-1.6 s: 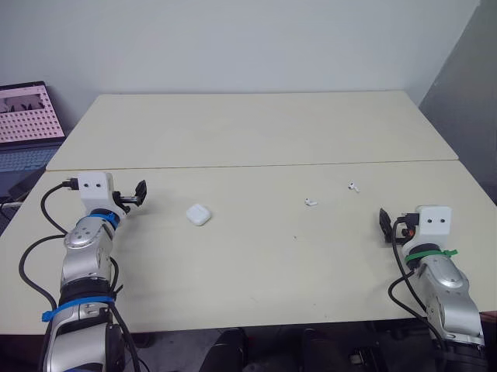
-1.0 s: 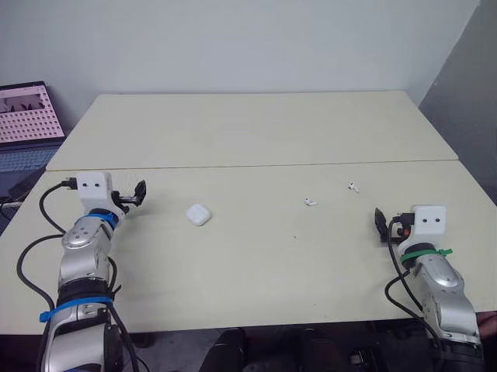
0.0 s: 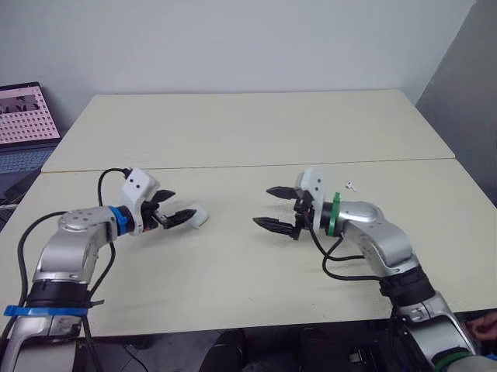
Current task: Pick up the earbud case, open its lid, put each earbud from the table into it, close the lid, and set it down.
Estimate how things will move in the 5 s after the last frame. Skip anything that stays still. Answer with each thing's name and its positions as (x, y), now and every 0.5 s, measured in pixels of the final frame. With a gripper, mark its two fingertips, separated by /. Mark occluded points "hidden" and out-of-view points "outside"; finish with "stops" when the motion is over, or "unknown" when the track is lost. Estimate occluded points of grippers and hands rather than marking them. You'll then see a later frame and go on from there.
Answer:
white earbud case: (196, 215) (210, 206) (224, 197) (247, 188) (259, 191) (262, 192) (279, 197) (269, 200) (271, 200) stops
left gripper: (196, 210)/(175, 193) (214, 208)/(198, 188) (232, 206)/(220, 183) (253, 203)/(250, 174) (262, 207)/(263, 176) (266, 207)/(266, 178) (261, 208)/(258, 169) (265, 213)/(266, 188) (267, 211)/(268, 191) (269, 209)/(270, 194) (271, 205)/(273, 192)
right gripper: (252, 219)/(266, 191) (261, 214)/(276, 189) (270, 209)/(286, 188) (260, 206)/(276, 190) (246, 201)/(263, 189) (248, 199)/(263, 191) (269, 203)/(280, 193) (262, 208)/(272, 197) (264, 207)/(273, 196) (266, 207)/(274, 196) (268, 206)/(277, 195)

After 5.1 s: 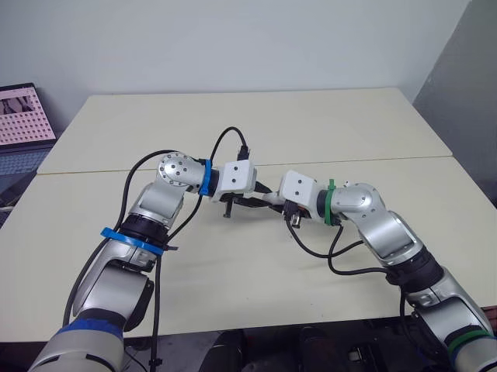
white earbud case: (275, 199) (266, 194) (257, 188) (241, 182) stops
left gripper: (272, 204)/(273, 192) (263, 199)/(262, 188) (255, 194)/(250, 184) (241, 188)/(234, 183) stops
right gripper: (269, 206)/(277, 195) (286, 205)/(302, 186) (304, 203)/(326, 177) (323, 215)/(351, 199) stops

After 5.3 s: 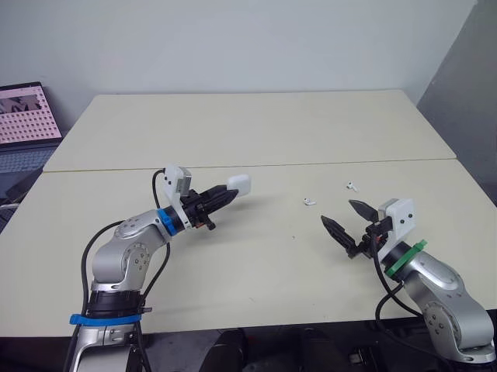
white earbud case: (239, 184) (239, 184) (240, 185) (241, 185) (242, 186) (247, 189) (253, 192) (259, 195) (266, 198) (274, 201) (274, 199)
left gripper: (239, 191)/(231, 186) (239, 190)/(231, 185) (240, 190)/(232, 185) (241, 190)/(233, 186) (242, 191)/(234, 186) (247, 194)/(239, 189) (252, 197)/(244, 191) (257, 200)/(250, 193) (264, 203)/(258, 196) (272, 207)/(265, 199) (273, 208)/(266, 200)
right gripper: (321, 215)/(349, 200) (321, 215)/(349, 200) (320, 215)/(348, 200) (318, 215)/(345, 199) (316, 215)/(343, 198) (312, 212)/(338, 194) (307, 210)/(334, 191) (300, 207)/(326, 187) (287, 204)/(311, 184) (273, 206)/(295, 184) (275, 195)/(299, 175)

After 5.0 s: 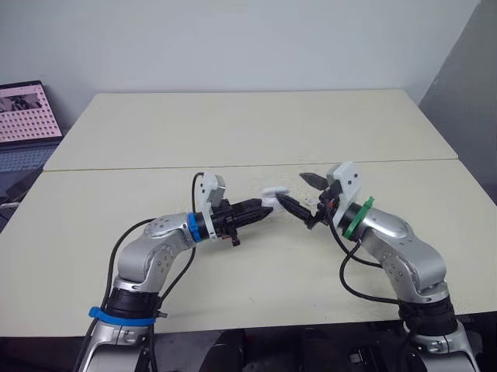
white earbud case: (274, 199) (274, 198) (236, 170) (235, 172) (237, 175) (240, 178) (241, 179) (245, 178) (245, 181) (245, 182) (255, 182)
white earbud: (310, 202) hidden hidden (309, 203) (336, 210) (386, 230) (399, 247) (400, 247) (402, 249) (402, 250) (364, 213)
left gripper: (273, 208)/(266, 200) (273, 206)/(266, 198) (237, 178)/(229, 173) (237, 181)/(228, 176) (239, 183)/(230, 178) (242, 187)/(233, 182) (244, 187)/(234, 182) (247, 185)/(237, 182) (248, 189)/(237, 185) (247, 190)/(237, 186) (257, 190)/(247, 186)
right gripper: (275, 194)/(299, 174) (282, 187)/(306, 170) (296, 205)/(313, 184) (301, 212)/(308, 195) (329, 214)/(331, 207) (379, 235)/(380, 223) (391, 254)/(392, 236) (392, 257)/(393, 239) (394, 259)/(396, 242) (396, 257)/(399, 243) (359, 217)/(363, 208)

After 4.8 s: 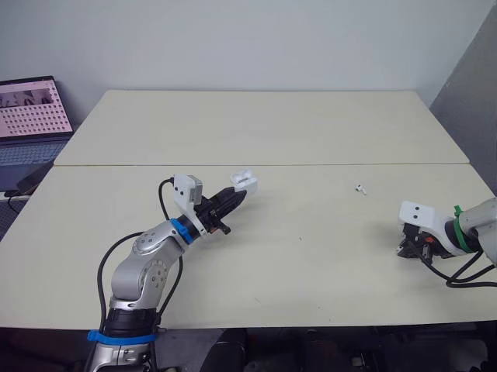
white earbud case: (245, 182) (271, 181) (278, 162) (279, 156) (275, 159) (270, 162) (264, 164) (260, 163) (259, 163) (257, 166) (255, 170)
white earbud: (401, 250) (307, 157) (280, 142) (278, 150) (273, 157) (267, 162) (261, 165) (257, 165) (256, 164) (254, 168) (252, 172)
white earbud: (360, 189) hidden hidden hidden hidden hidden (353, 186) (352, 185) (356, 187) (383, 214) (417, 248)
left gripper: (247, 191)/(237, 187) (272, 190)/(262, 185) (280, 171)/(270, 165) (282, 166)/(271, 160) (278, 169)/(267, 163) (272, 173)/(261, 167) (266, 174)/(256, 168) (263, 173)/(252, 167) (262, 172)/(251, 166) (259, 176)/(248, 170) (257, 181)/(246, 174)
right gripper: (397, 255)/(400, 246) (301, 161)/(307, 153) (274, 144)/(281, 138) (274, 148)/(281, 144) (290, 141)/(301, 136) (310, 131)/(325, 125) (334, 154)/(351, 146) (346, 186)/(361, 178) (349, 189)/(360, 183) (374, 219)/(381, 209) (405, 259)/(410, 241)

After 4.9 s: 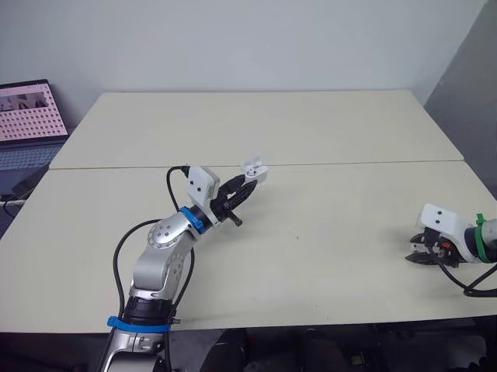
white earbud case: (255, 170) (255, 170) (255, 170) (255, 170) (270, 163) (282, 159) (283, 161) (286, 172) (294, 197) (293, 208) (283, 206)
white earbud: (252, 172) (252, 172) (252, 172) (252, 172) (266, 165) (277, 160) (278, 162) (281, 173) (287, 189) hidden hidden
white earbud: (416, 247) (418, 250) (421, 252) (418, 252) (344, 185) (290, 140) (288, 153) (291, 171) (297, 188) hidden hidden
left gripper: (257, 181)/(246, 174) (257, 181)/(246, 174) (257, 181)/(246, 174) (257, 180)/(246, 174) (271, 173)/(260, 167) (283, 169)/(272, 162) (283, 171)/(273, 164) (286, 183)/(276, 174) (292, 206)/(283, 195) (291, 214)/(284, 204) (283, 210)/(274, 207)
right gripper: (405, 258)/(409, 241) (409, 261)/(412, 243) (413, 264)/(416, 245) (412, 258)/(414, 247) (338, 188)/(343, 181) (284, 141)/(292, 136) (283, 152)/(294, 146) (295, 158)/(306, 152) (305, 173)/(312, 168) (298, 195)/(305, 186) (317, 205)/(327, 187)

